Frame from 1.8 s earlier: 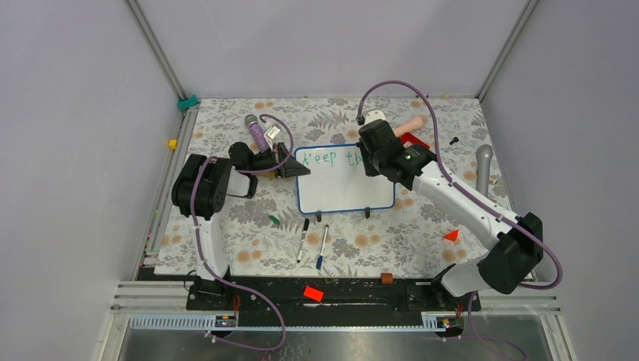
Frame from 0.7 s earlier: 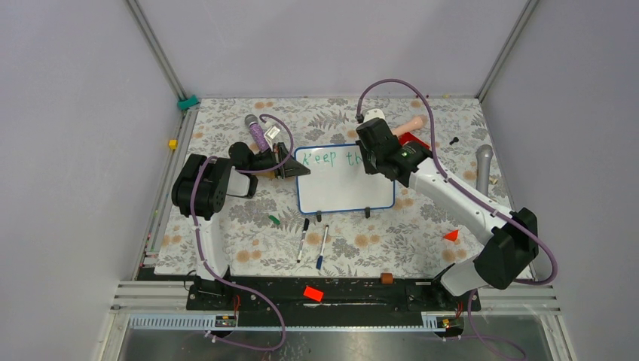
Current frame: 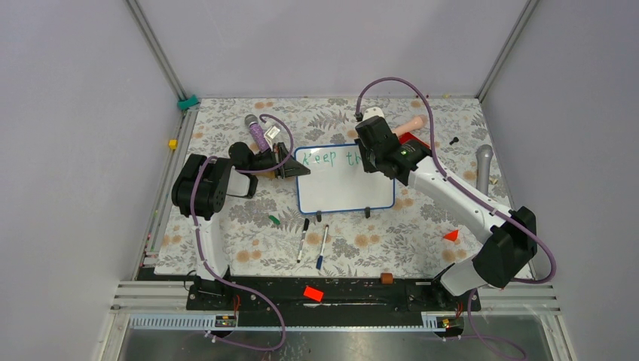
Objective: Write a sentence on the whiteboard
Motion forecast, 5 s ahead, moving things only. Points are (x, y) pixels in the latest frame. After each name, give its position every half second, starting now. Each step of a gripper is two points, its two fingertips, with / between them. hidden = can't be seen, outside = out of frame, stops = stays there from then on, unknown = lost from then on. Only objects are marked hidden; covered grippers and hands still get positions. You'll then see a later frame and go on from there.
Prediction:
white marker with green ink: hidden hidden hidden hidden hidden hidden hidden (378, 169) (381, 172) (376, 174) (361, 173)
robot's left gripper: (311, 170)/(311, 170) (311, 170)/(311, 170) (310, 170)/(310, 170) (311, 170)/(311, 170) (310, 170)/(310, 171) (311, 170)/(311, 170) (310, 166)/(311, 171) (309, 166)/(310, 172) (305, 165)/(307, 174) (299, 161)/(302, 169) (293, 157)/(296, 164)
robot's right gripper: (369, 160)/(372, 160) (369, 165)/(371, 164) (370, 165)/(373, 164) (374, 165)/(376, 164) (376, 156)/(378, 156) (371, 160)/(373, 159) (367, 165)/(369, 164) (372, 168)/(374, 167) (373, 173)/(375, 173) (373, 173)/(375, 172) (347, 177)/(350, 177)

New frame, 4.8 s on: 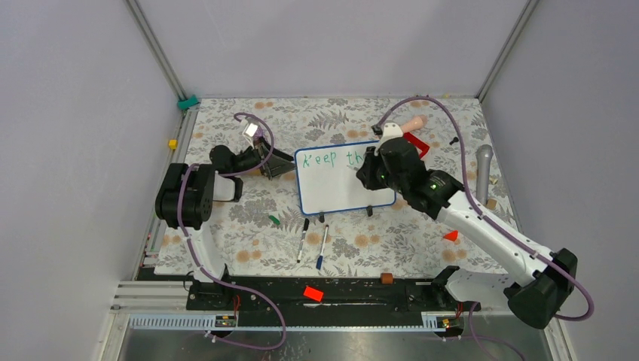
white marker with green ink: (364, 174) (353, 172) (344, 170) (340, 168) (340, 176) (340, 180) (346, 184) (346, 185) (342, 185) hidden hidden
robot's right gripper: (358, 173)/(361, 173) (342, 171)/(344, 170) (326, 163)/(328, 163) (330, 157)/(331, 157) (334, 170)/(336, 170) (333, 178)/(335, 177) (343, 184)/(345, 184) (342, 186)/(344, 185) (338, 183)/(340, 182) (322, 182)/(325, 181) (325, 182)/(327, 181)

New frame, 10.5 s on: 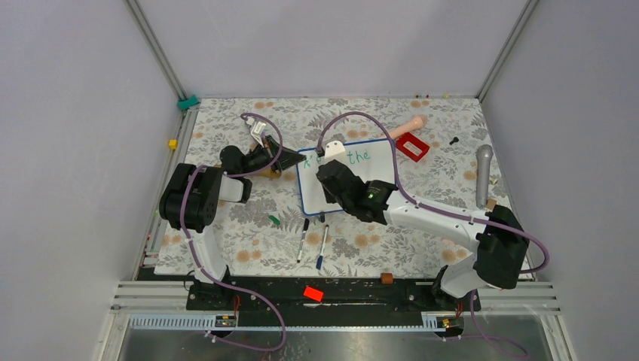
robot's right gripper: (328, 184)/(330, 183) (329, 183)/(331, 183) (328, 182)/(330, 181) (327, 181)/(329, 180) (326, 181)/(328, 180) (325, 185)/(327, 184) (325, 189)/(327, 188) (325, 193)/(327, 192) (326, 190)/(328, 189) (321, 187)/(323, 186) (315, 194)/(334, 186)

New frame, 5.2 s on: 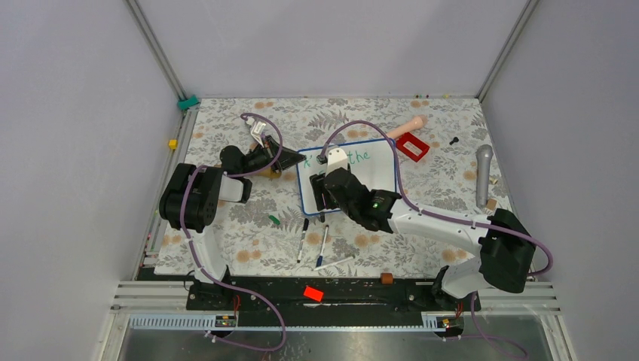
white marker with green ink: (334, 263) (339, 283) (340, 287) (340, 287) (340, 287) (340, 283) (336, 256) (345, 240) (348, 231) (346, 225) (345, 218)
robot's left gripper: (304, 155)/(304, 155) (304, 155)/(304, 155) (304, 155)/(304, 155) (304, 155)/(304, 155) (304, 155)/(304, 155) (304, 155)/(304, 155) (300, 154)/(305, 162) (284, 152)/(293, 160) (259, 159)/(272, 166) (248, 172)/(268, 181) (256, 187)/(275, 189)
robot's right gripper: (315, 193)/(333, 185) (322, 202)/(340, 195) (343, 259)/(352, 247) (348, 287)/(353, 272) (344, 290)/(349, 277) (344, 279)/(344, 279) (343, 256)/(343, 256) (345, 242)/(345, 242) (347, 233)/(347, 233) (346, 228)/(346, 228) (345, 223)/(345, 223)

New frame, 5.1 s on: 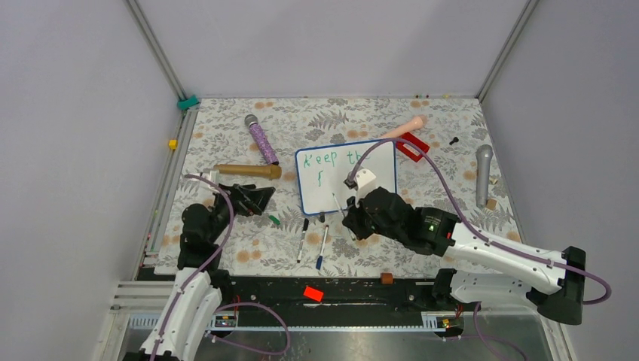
white marker with green ink: (344, 216) (322, 206) (310, 210) (304, 213) (297, 207) (286, 185) (282, 170) (283, 170) (286, 171) (317, 184) (349, 197)
robot's left gripper: (255, 186)/(273, 187) (281, 185)/(286, 189) (293, 188)/(294, 191) (300, 191)/(300, 191) (293, 190)/(293, 190) (269, 160)/(268, 160) (265, 148)/(264, 148) (264, 148)/(263, 148) (262, 149)/(262, 149) (268, 161)/(263, 153) (260, 165)/(279, 164)
robot's right gripper: (345, 220)/(345, 220) (325, 210)/(325, 210) (305, 212)/(305, 212) (303, 215)/(303, 215) (297, 212)/(308, 205) (293, 185)/(305, 177) (279, 168)/(282, 166) (274, 166)/(278, 164) (273, 164)/(274, 164) (322, 173)/(324, 173) (362, 198)/(364, 198)

